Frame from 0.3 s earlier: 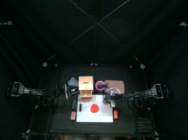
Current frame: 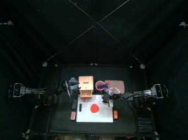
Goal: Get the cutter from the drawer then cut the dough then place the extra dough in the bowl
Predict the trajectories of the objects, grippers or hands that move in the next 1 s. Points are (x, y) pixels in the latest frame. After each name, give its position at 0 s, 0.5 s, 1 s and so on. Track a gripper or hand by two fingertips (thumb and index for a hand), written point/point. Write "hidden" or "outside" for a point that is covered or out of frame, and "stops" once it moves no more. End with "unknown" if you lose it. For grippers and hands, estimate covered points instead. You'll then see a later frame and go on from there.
left gripper: (81, 87)/(80, 83) (84, 75)/(83, 71) (89, 76)/(84, 75)
right gripper: (102, 102)/(102, 98) (94, 102)/(95, 98) (88, 103)/(88, 99)
human hand: outside (62, 137)/(64, 132) (64, 135)/(66, 127)

